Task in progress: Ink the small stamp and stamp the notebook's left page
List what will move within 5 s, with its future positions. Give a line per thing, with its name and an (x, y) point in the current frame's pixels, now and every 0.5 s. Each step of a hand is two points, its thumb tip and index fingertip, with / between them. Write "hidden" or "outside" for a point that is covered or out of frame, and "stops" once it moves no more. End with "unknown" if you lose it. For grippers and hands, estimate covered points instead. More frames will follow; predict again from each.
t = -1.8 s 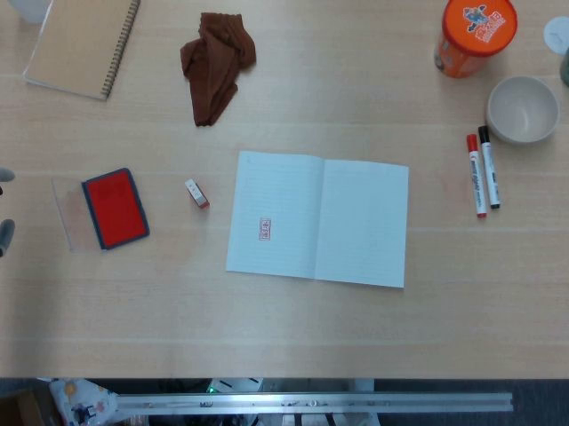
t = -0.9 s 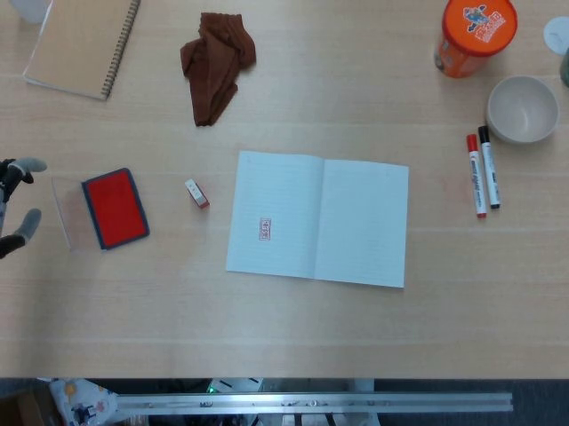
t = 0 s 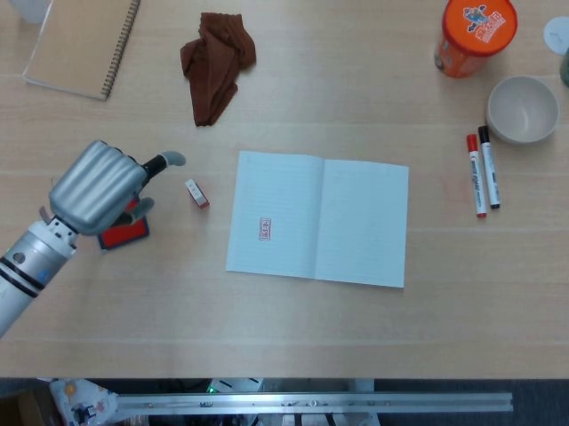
silver five-fingered robot hand: (150, 202)/(183, 162) (185, 195)/(228, 167) (185, 198)/(226, 176) (183, 199)/(220, 181) (183, 198)/(218, 181) (186, 198)/(217, 182) (188, 198)/(213, 185) (189, 198)/(209, 187) (190, 198)/(208, 190) stops

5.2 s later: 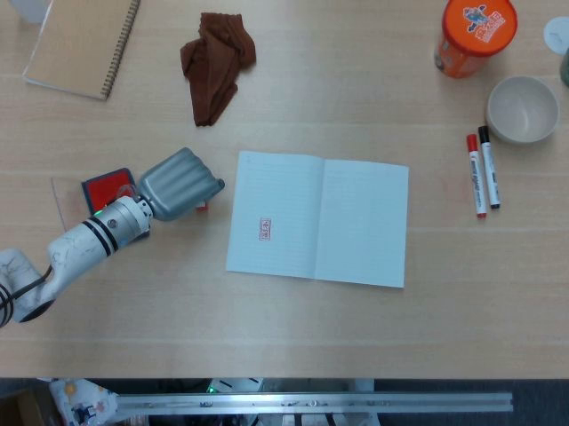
small red and white stamp: (200, 196) (201, 194) (150, 181) (123, 191) (121, 197) (124, 195) (127, 193) (136, 189) (197, 204) (249, 211) (261, 200)
silver five-fingered robot hand: (193, 199)/(210, 192) (192, 195)/(210, 187) (140, 182)/(158, 173) (114, 192)/(133, 184) (112, 199)/(132, 190) (116, 197)/(135, 189) (118, 195)/(138, 186) (127, 190)/(146, 179) (188, 205)/(208, 198) (241, 213)/(261, 209) (253, 202)/(274, 197)

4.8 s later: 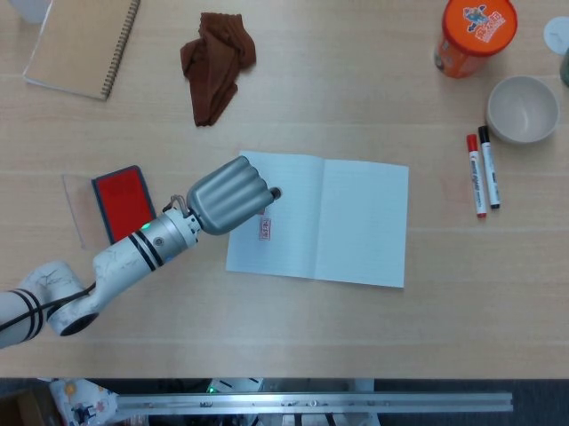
small red and white stamp: (259, 201) (264, 199) (265, 202) (264, 202) (257, 197) (242, 192) (203, 189) (189, 187) stops
silver five-fingered robot hand: (251, 203)/(272, 198) (256, 201)/(276, 195) (259, 206)/(278, 201) (258, 205)/(278, 200) (251, 199)/(272, 193) (235, 194)/(258, 187) (196, 192)/(218, 184) (182, 191)/(204, 183) (178, 192)/(208, 179) (160, 185)/(193, 159) (101, 178)/(124, 142)

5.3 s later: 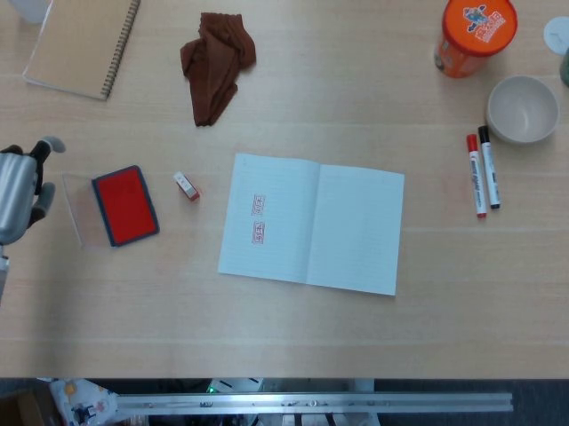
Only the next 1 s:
silver five-fingered robot hand: (50, 186)/(63, 149) (23, 216)/(32, 180) (20, 221)/(27, 186)

